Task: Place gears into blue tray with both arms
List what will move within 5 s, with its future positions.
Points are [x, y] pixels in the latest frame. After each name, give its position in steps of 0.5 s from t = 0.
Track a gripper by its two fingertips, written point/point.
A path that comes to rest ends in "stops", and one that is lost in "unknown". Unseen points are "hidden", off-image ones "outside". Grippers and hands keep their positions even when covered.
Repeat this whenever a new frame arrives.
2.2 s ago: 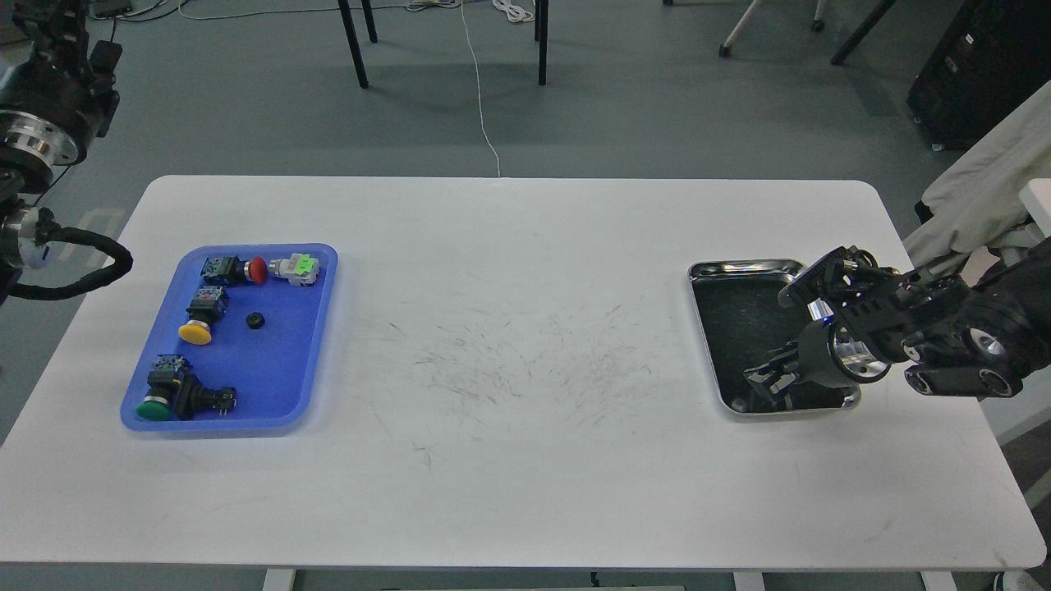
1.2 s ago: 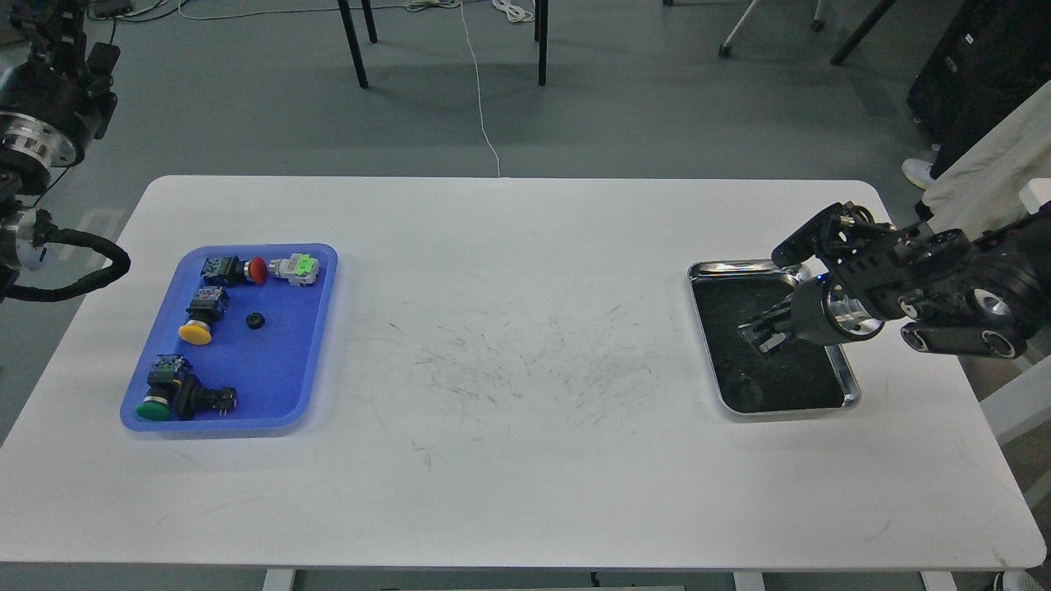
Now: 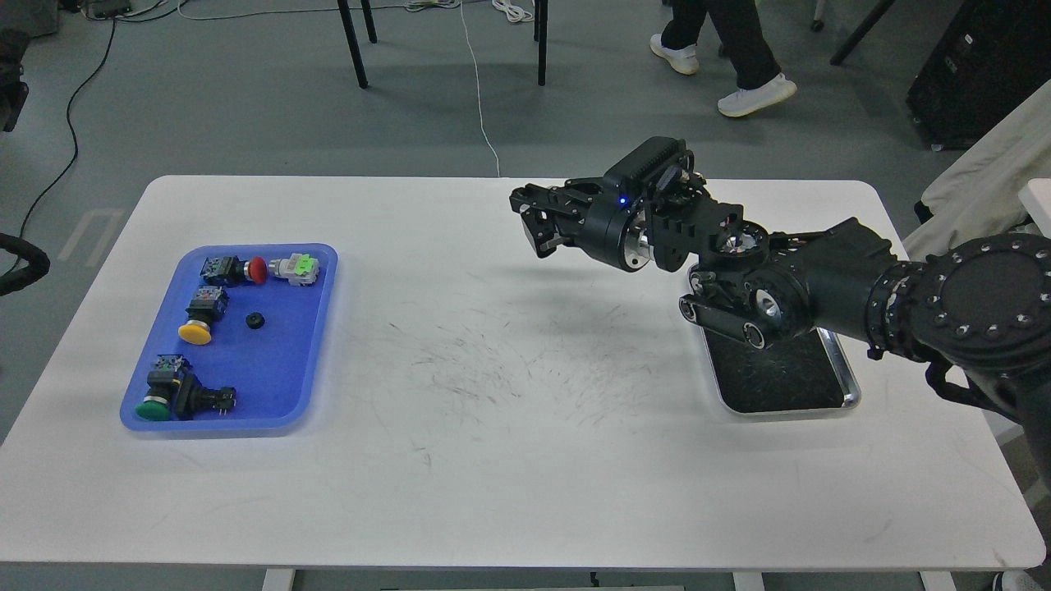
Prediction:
small black gear: [517, 200] [498, 279] [484, 347] [476, 391] [465, 397] [455, 402] stops
robot's left gripper: outside/[19, 31] outside/[13, 23] outside outside outside outside outside outside outside [6, 32]/[66, 100] [107, 15]/[113, 86]
robot's right gripper: [524, 201]/[524, 201] [466, 288]/[467, 288] [467, 369]/[467, 368] [485, 394]/[486, 392] [484, 408]/[500, 372] [449, 279]/[482, 251] [436, 236]/[472, 214] [444, 195]/[483, 181] [449, 176]/[488, 167] [448, 169]/[487, 163] [446, 159]/[485, 156]

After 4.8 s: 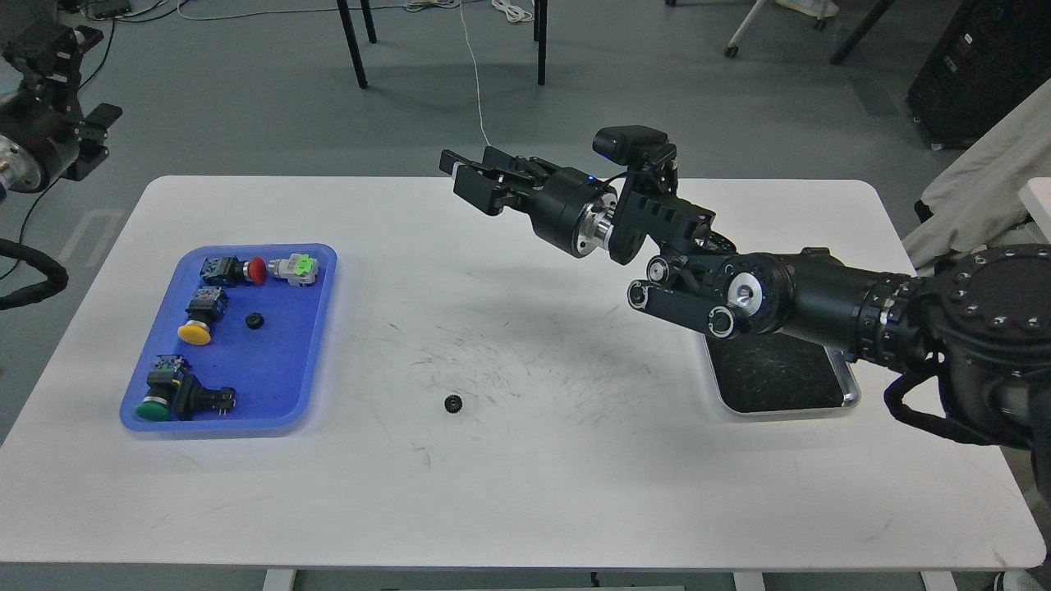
robot's left gripper: [90, 33]/[111, 103] [144, 32]/[120, 88] outside [70, 27]/[75, 96] [207, 82]/[161, 109] [171, 45]/[120, 70] [283, 130]/[229, 126] [373, 242]/[329, 209] [363, 202]/[317, 164] [371, 267]/[334, 218] [400, 348]/[383, 284]
robot's right gripper: [446, 164]/[485, 160] [447, 154]/[485, 153] [445, 146]/[484, 148] [451, 151]/[489, 153] [455, 153]/[492, 156] [524, 94]/[561, 118] [688, 46]/[693, 105] [770, 54]/[767, 116] [788, 69]/[786, 130] [787, 66]/[785, 127] [815, 56]/[802, 123]

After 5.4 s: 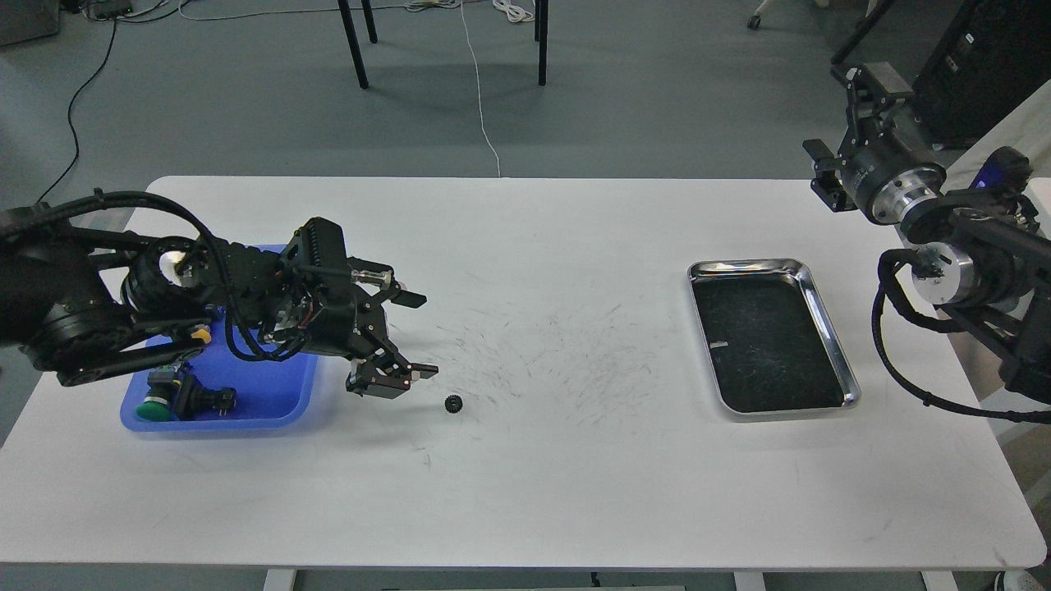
small black gear: [455, 402] [455, 402] [455, 402] [455, 402] [455, 402] [455, 402] [455, 402] [455, 402] [455, 404] [446, 399] [426, 331]
robot's left gripper: [436, 370]/[423, 305] [441, 406]/[433, 350] [437, 409]/[432, 355] [438, 424]/[433, 373] [439, 426]/[434, 382] [449, 421]/[445, 382] [462, 423]/[459, 385] [458, 421]/[454, 392] [455, 416]/[453, 399] [449, 409]/[448, 399] [426, 319]/[424, 311]
robot's right gripper: [842, 70]/[815, 138] [844, 76]/[818, 143] [843, 90]/[816, 155] [843, 124]/[816, 186] [843, 129]/[817, 191] [844, 141]/[820, 202] [846, 148]/[822, 209] [841, 149]/[818, 210] [832, 152]/[810, 212] stops

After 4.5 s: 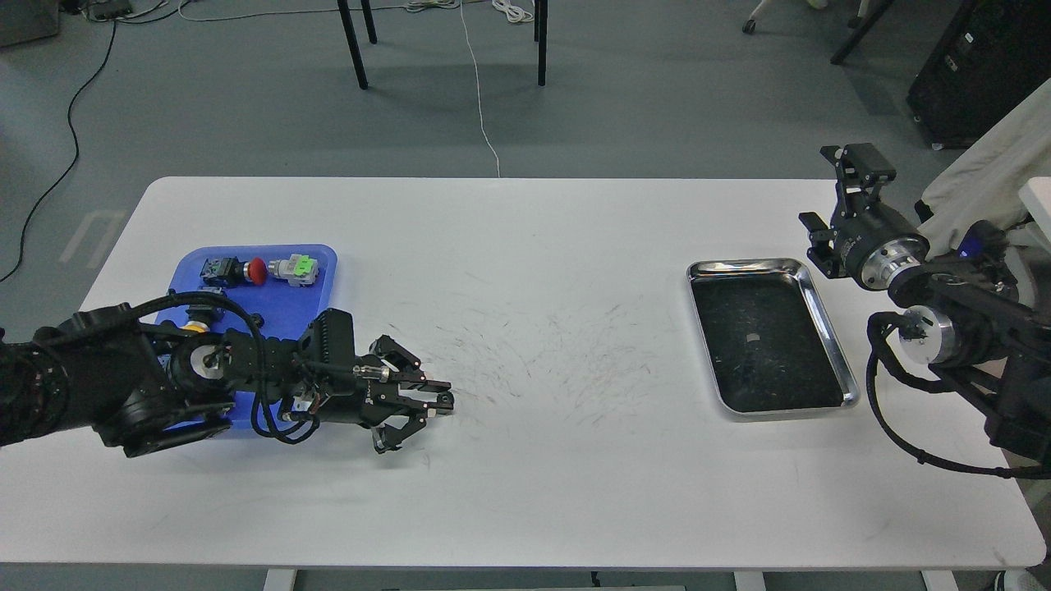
small black gear: [445, 399] [424, 324] [285, 312] [255, 336] [245, 349] [249, 356] [256, 363] [263, 369] stops
robot's left gripper: [447, 406]/[446, 398] [419, 304]/[416, 297] [285, 297]/[280, 290] [263, 345]/[258, 339] [254, 356]/[242, 343] [256, 360]/[236, 339] [219, 237]/[184, 223] [155, 121]/[132, 147] [105, 52]/[129, 111] [96, 38]/[136, 100] [62, 20]/[113, 95]
robot's right gripper: [831, 151]/[809, 212] [828, 153]/[807, 213] [822, 146]/[801, 207] [818, 146]/[797, 206] [819, 146]/[798, 207] [820, 145]/[798, 206] [823, 125]/[797, 187] [864, 89]/[818, 154] [881, 75]/[828, 143] [887, 72]/[824, 137] [836, 82]/[775, 143]

